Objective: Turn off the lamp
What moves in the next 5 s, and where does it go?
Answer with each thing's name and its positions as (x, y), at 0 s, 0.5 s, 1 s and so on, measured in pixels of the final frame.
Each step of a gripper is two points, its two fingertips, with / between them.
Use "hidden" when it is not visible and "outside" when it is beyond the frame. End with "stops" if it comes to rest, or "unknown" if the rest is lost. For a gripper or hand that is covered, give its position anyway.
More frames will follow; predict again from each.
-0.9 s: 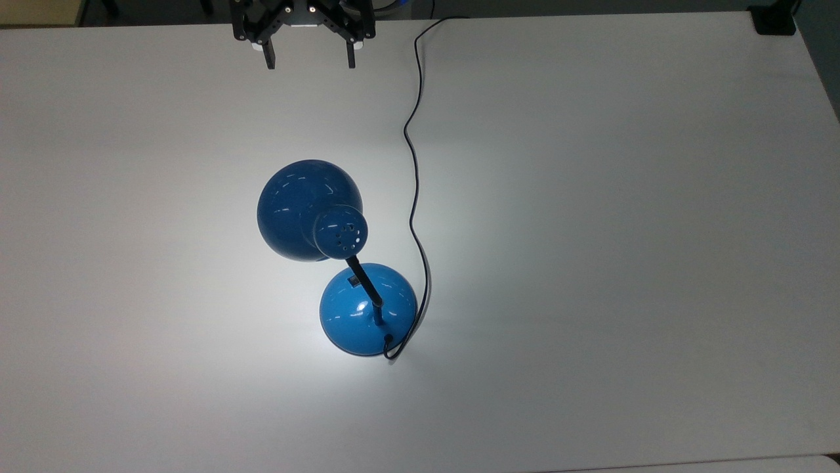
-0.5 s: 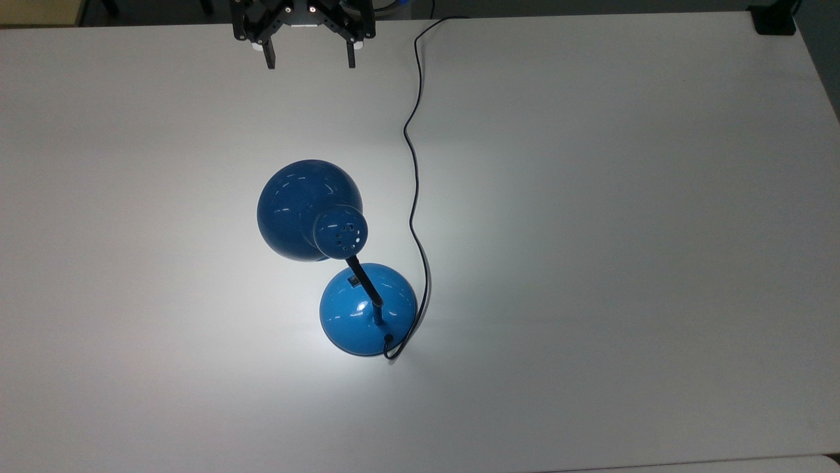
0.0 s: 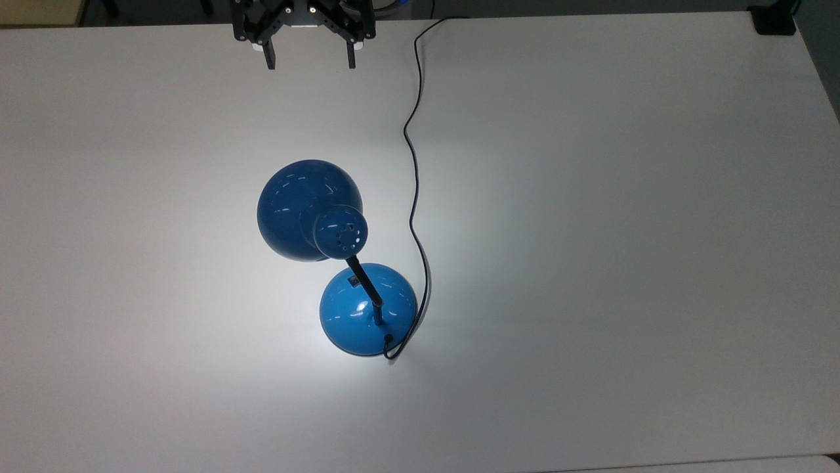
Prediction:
robot gripper: (272, 68)/(352, 67) (281, 83)/(344, 68) (299, 106)/(334, 91) (324, 159)/(332, 157) (339, 220)/(344, 219) (348, 257)/(353, 255) (349, 271)/(354, 270) (350, 280)/(355, 279) (351, 285)/(357, 283) (352, 286)/(357, 284) (347, 267)/(355, 266)

